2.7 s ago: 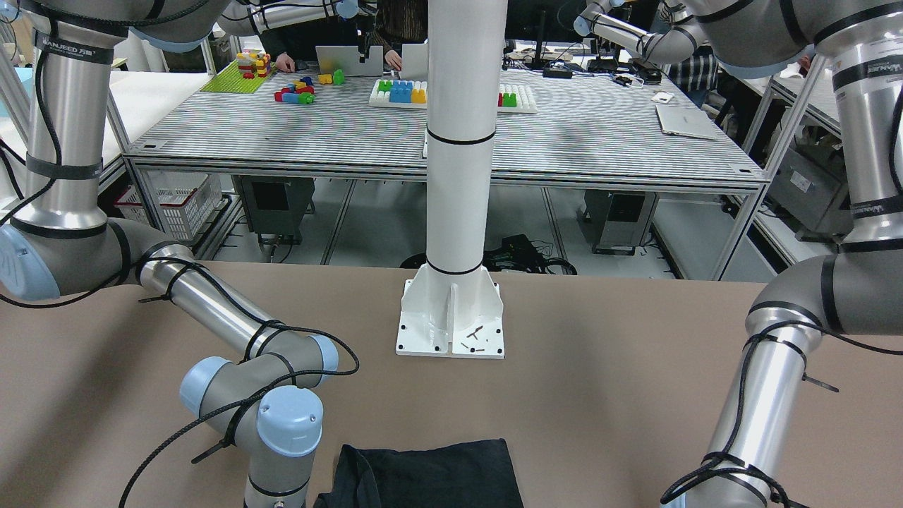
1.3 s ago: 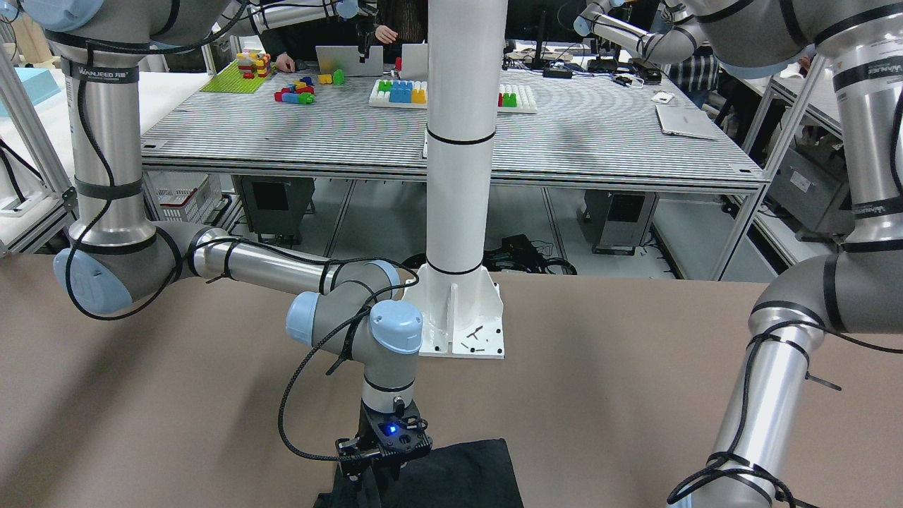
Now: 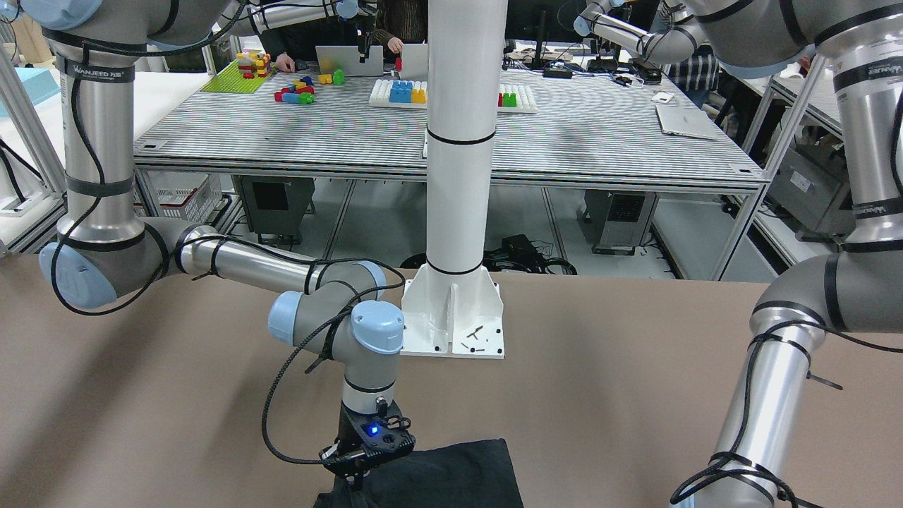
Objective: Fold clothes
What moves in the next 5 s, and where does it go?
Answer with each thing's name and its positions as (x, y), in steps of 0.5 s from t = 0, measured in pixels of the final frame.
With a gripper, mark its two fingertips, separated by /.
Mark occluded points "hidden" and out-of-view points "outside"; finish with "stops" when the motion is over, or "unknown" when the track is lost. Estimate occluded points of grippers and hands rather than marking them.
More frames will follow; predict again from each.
black garment: (423, 480) (416, 477) (410, 475) stops
left gripper: (350, 487)/(358, 488) (338, 493)/(347, 494) (327, 499)/(335, 500) (316, 504)/(325, 505) outside outside outside outside outside outside outside

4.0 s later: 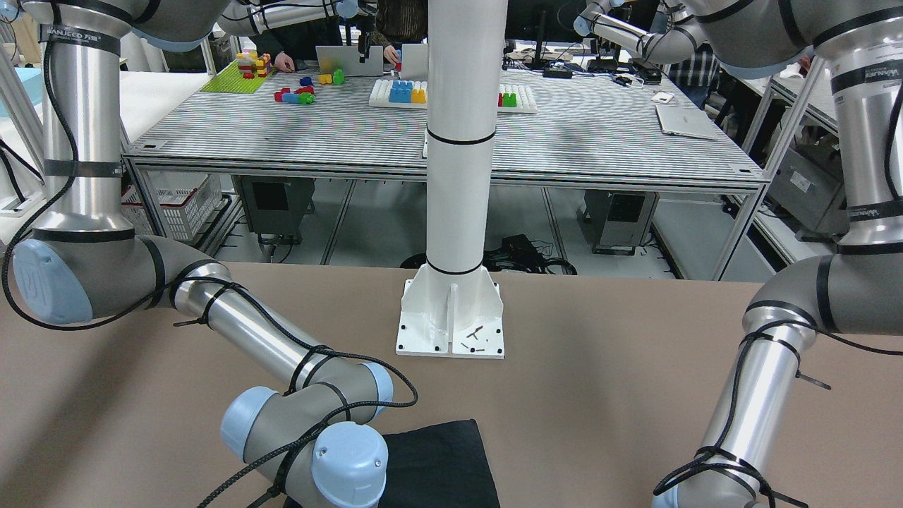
black garment: (404, 473) (404, 473) (404, 473) (404, 473) (404, 473) (404, 473) (404, 473) (404, 473) (414, 473) (434, 474) (454, 474)

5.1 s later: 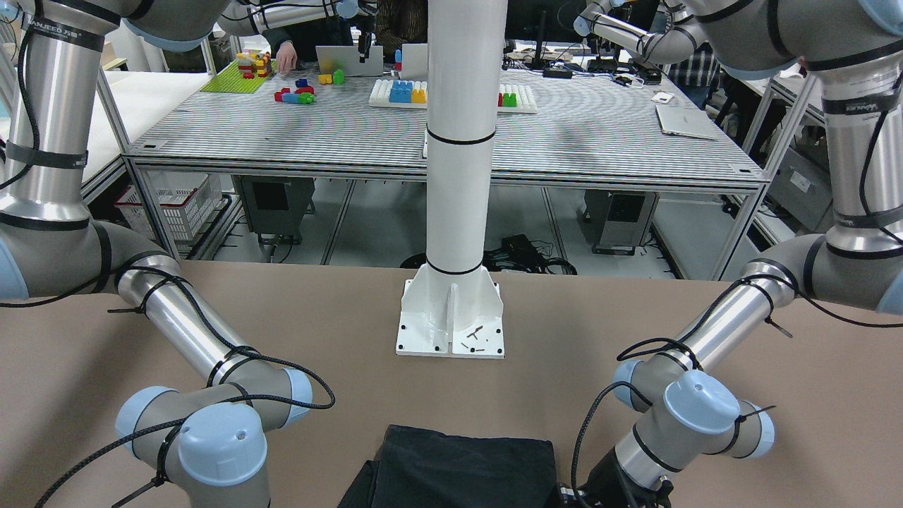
left gripper: outside outside (338, 466)/(376, 466) (354, 446)/(385, 446) (355, 444)/(386, 444) (355, 443)/(386, 443) (356, 443)/(387, 443) (356, 443)/(387, 443) (353, 450)/(385, 452) (350, 457)/(383, 461) (357, 460)/(385, 464)
right gripper: outside outside (554, 457)/(591, 459) (538, 438)/(570, 440) (535, 440)/(564, 445) (531, 442)/(559, 449) (532, 445)/(552, 452) (535, 449)/(545, 454) stops

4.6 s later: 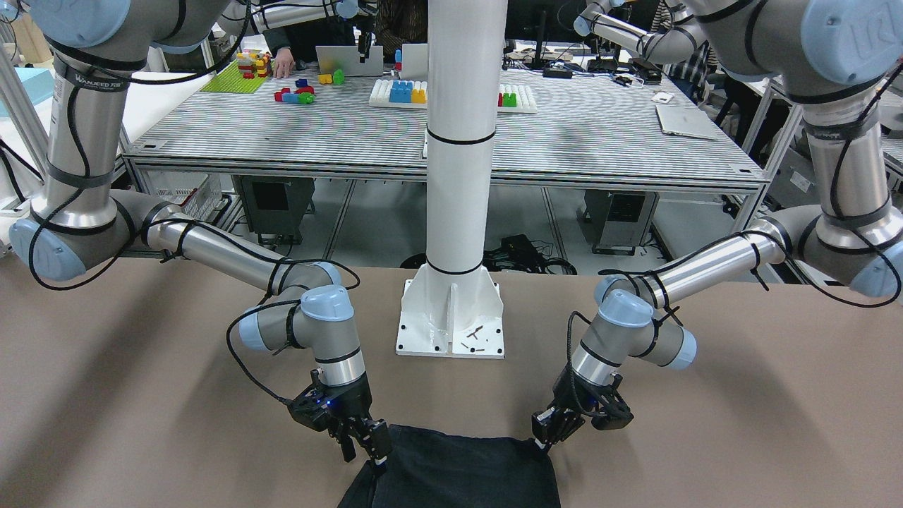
black garment: (457, 474) (457, 474) (457, 474) (457, 474) (458, 474) (457, 468) (446, 432) (445, 443) (444, 457) (441, 470) (438, 484)
left gripper: (350, 459)/(382, 463) (359, 461)/(386, 464) (367, 463)/(389, 465) (376, 464)/(392, 465) (380, 463)/(391, 463) (383, 450)/(388, 449) (376, 379)/(381, 376) (366, 398)/(372, 395) (357, 421)/(364, 418) outside outside
right gripper: (539, 447)/(545, 450) (539, 447)/(545, 450) (539, 447)/(545, 450) (539, 447)/(545, 450) (538, 447)/(544, 449) (537, 433)/(543, 436) (535, 362)/(540, 366) (541, 395)/(547, 399) (547, 431)/(554, 434) outside outside

